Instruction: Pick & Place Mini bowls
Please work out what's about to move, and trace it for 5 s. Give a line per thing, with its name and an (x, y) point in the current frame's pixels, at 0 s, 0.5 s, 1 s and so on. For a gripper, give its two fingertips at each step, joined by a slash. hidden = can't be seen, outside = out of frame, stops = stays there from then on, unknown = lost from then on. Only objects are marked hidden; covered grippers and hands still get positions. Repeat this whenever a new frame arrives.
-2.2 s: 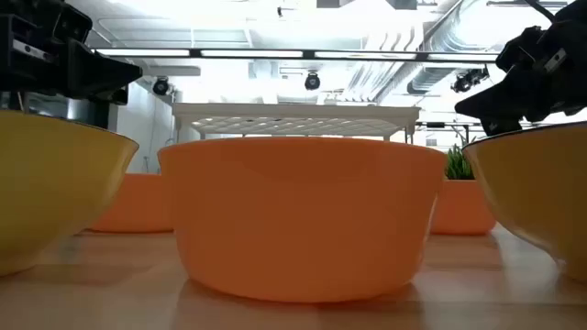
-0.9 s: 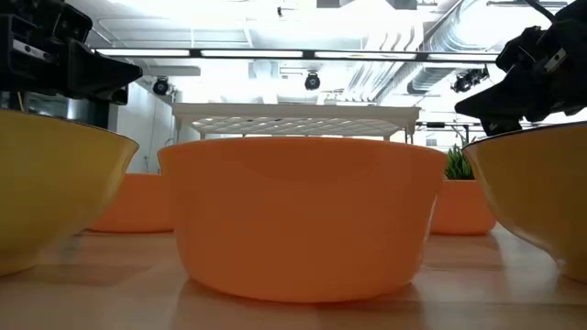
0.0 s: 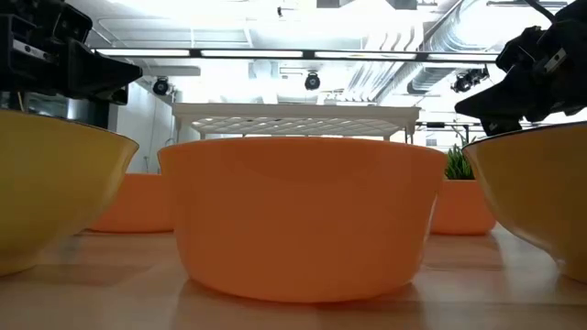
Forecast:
robot's right gripper: (455, 110)/(455, 110) (455, 110)/(455, 110) (455, 110)/(455, 110) (455, 110)/(455, 110) (455, 110)/(455, 110) (455, 111)/(455, 111) (455, 110)/(455, 110) (455, 110)/(455, 110) (455, 110)/(455, 110) (457, 106)/(457, 106) (477, 109)/(477, 109)

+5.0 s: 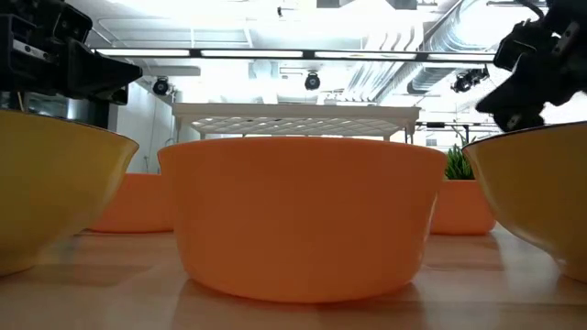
robot's right gripper: (477, 109)/(477, 109) (537, 133)/(537, 133) (580, 141)/(580, 141) (571, 151)/(566, 153) outside/(564, 172) (575, 186)/(558, 188) (569, 184)/(556, 187) (572, 190)/(563, 192) (572, 192)/(571, 192) (577, 168)/(577, 168) (515, 79)/(516, 79)

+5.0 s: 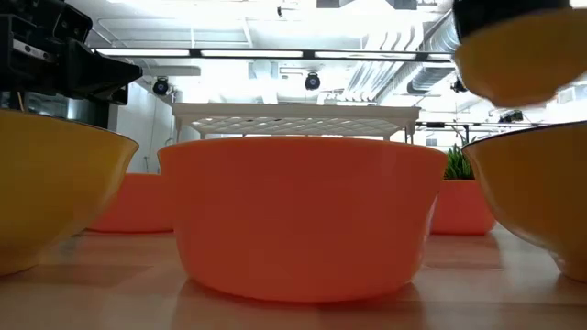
yellow mini bowl: (523, 57) (432, 32) (375, 50) (357, 78) (353, 88) (351, 93) stops
robot's right gripper: (515, 79)/(516, 79) (427, 45)/(427, 45) (383, 58)/(383, 58) (375, 89)/(375, 89) (371, 92)/(371, 92) (366, 99)/(366, 99) (369, 103)/(369, 103) (366, 105)/(368, 106) (365, 97)/(370, 103) (400, 58)/(401, 69) (484, 29)/(468, 45)

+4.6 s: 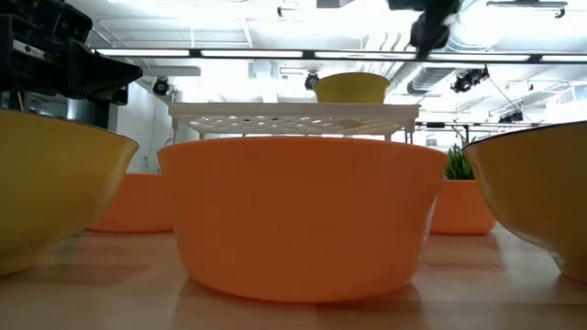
robot's right gripper: (421, 46)/(419, 58) (500, 38)/(482, 54) (576, 82)/(548, 98) (532, 136)/(503, 142) outside/(584, 153) outside outside outside outside outside outside

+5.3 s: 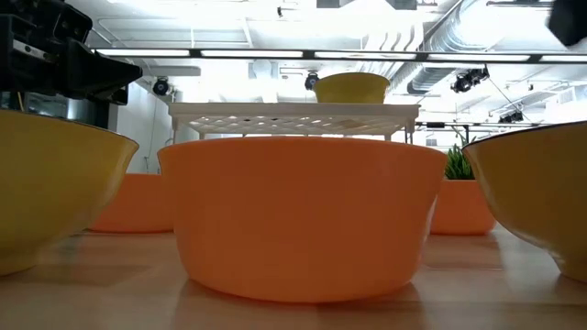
orange mini bowl: hidden (510, 4) (407, 0) (420, 0) (405, 1) (396, 3) (385, 5) (378, 2) (371, 12) (362, 26) (358, 23)
robot's left gripper: (136, 73)/(136, 73) (136, 73)/(136, 73) (136, 73)/(136, 73) (136, 73)/(136, 73) (147, 82)/(147, 82) (148, 83)/(148, 83) (150, 81)/(150, 81) (157, 37)/(150, 27) (184, 24)/(176, 16) outside outside
robot's right gripper: outside (509, 12)/(509, 13) outside (432, 8)/(432, 8) (428, 11)/(428, 11) (423, 16)/(423, 16) (413, 20)/(413, 20) (395, 12)/(395, 12) (392, 33)/(392, 33) (392, 54)/(392, 54) (398, 45)/(398, 45)

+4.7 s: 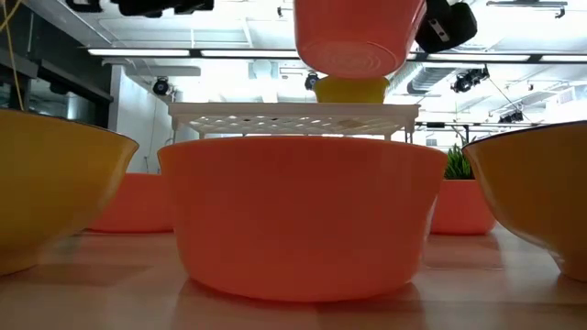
orange mini bowl: (359, 26) (358, 22) (363, 31) (368, 39) (371, 49) (365, 65) (382, 79) (416, 65) (416, 32) (413, 32) (411, 36)
robot's left gripper: outside outside/(207, 9) outside/(266, 8) (290, 11)/(272, 31) (284, 16)/(268, 36) (283, 31)/(263, 40) (280, 36)/(268, 33) outside (332, 19)/(314, 41) stops
robot's right gripper: (393, 50)/(393, 50) (397, 45)/(397, 45) (392, 50)/(392, 50) (403, 65)/(403, 65) (400, 68)/(400, 68) (396, 79)/(396, 79) (408, 84)/(408, 84) (429, 76)/(429, 76) (430, 58)/(430, 58) (427, 58)/(427, 58) (428, 62)/(428, 62)

